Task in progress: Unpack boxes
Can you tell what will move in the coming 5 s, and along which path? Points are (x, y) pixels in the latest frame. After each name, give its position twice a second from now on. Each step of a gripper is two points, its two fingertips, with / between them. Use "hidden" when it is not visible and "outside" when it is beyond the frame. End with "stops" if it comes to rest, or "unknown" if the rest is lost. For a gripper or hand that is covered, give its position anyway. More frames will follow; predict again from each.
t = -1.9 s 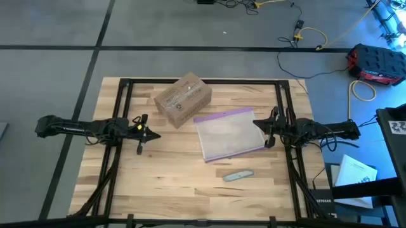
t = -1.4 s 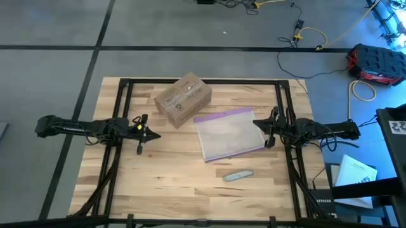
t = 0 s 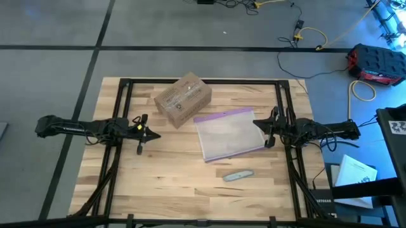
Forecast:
robot's left gripper: (161, 137)/(161, 137) (161, 137)/(161, 137) (161, 137)/(161, 137) (161, 137)/(161, 137) (161, 137)/(161, 137) (161, 137)/(161, 137) (161, 137)/(161, 137) (161, 137)/(161, 137) (161, 137)/(161, 137) (162, 135)/(162, 135) (160, 128)/(160, 128)

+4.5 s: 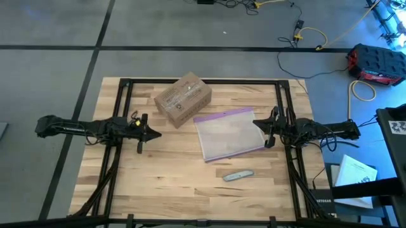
robot's left gripper: (162, 135)/(162, 135) (160, 128)/(160, 128) (156, 122)/(156, 122) (156, 121)/(156, 121) (157, 110)/(157, 110) (184, 101)/(184, 101) (226, 123)/(227, 129) (232, 142)/(231, 155) (236, 160)/(235, 173) (238, 162)/(240, 174) (233, 171)/(234, 183)

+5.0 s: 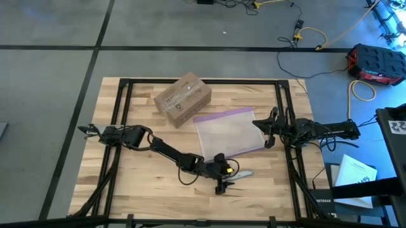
grey utility knife: (238, 175) (238, 175) (239, 174) (239, 172) (240, 171) (247, 172) (249, 154) (244, 138) (234, 121) (226, 107) (224, 106)
robot's left gripper: (233, 171)/(234, 183) (232, 166)/(233, 178) (232, 167)/(233, 176) (232, 169)/(232, 175) (232, 170)/(233, 174) (239, 167)/(239, 172) (241, 150)/(241, 155) (236, 135)/(236, 140) (221, 122)/(220, 127) (219, 99)/(218, 104) (215, 103)/(214, 108)
robot's right gripper: (253, 122)/(253, 122) (252, 122)/(252, 122) (252, 122)/(252, 122) (252, 122)/(252, 122) (252, 124)/(252, 124) (254, 126)/(254, 126) (266, 129)/(264, 122) (262, 130)/(260, 115) (241, 118)/(243, 106) (238, 109)/(243, 98) (233, 112)/(236, 101)

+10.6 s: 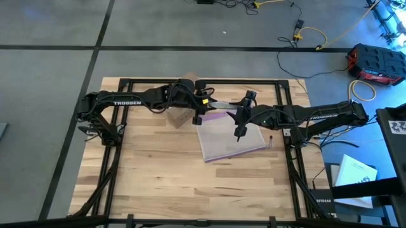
grey utility knife: (224, 106) (223, 102) (222, 102) (221, 108) (221, 108) (220, 112) (217, 115) (214, 119) stops
robot's left gripper: (217, 102)/(216, 107) (215, 99)/(215, 104) (213, 99)/(213, 104) (211, 104)/(211, 109) (212, 105)/(211, 110) (212, 110)/(212, 115) (205, 115)/(205, 120) stops

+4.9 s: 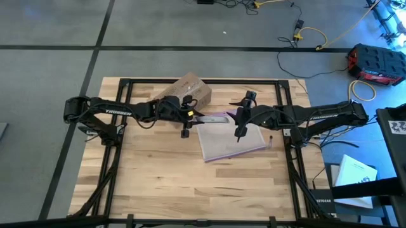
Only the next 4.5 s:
grey utility knife: (213, 120) (213, 120) (212, 117) (211, 114) (210, 112) (211, 121) (216, 136) (219, 143) stops
robot's left gripper: (204, 117)/(204, 122) (204, 117)/(204, 122) (204, 115)/(204, 119) (204, 113)/(204, 118) (203, 111)/(204, 116) (201, 115)/(202, 119) (210, 139)/(210, 143) (213, 141)/(214, 148) (211, 138)/(212, 146) (200, 125)/(201, 134)

